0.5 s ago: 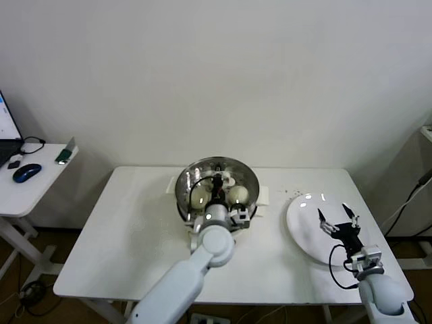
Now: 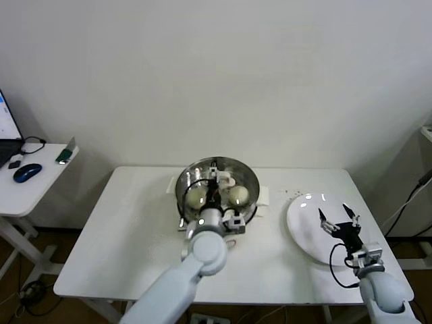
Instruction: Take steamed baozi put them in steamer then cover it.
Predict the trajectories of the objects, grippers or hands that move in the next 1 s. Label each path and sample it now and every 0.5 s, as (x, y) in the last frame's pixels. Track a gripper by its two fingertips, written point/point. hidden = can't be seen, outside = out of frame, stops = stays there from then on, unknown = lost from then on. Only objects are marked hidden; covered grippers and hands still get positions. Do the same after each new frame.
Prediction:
robot's left gripper: (215, 160)/(216, 173) (204, 163)/(210, 183) (147, 177)/(167, 194)

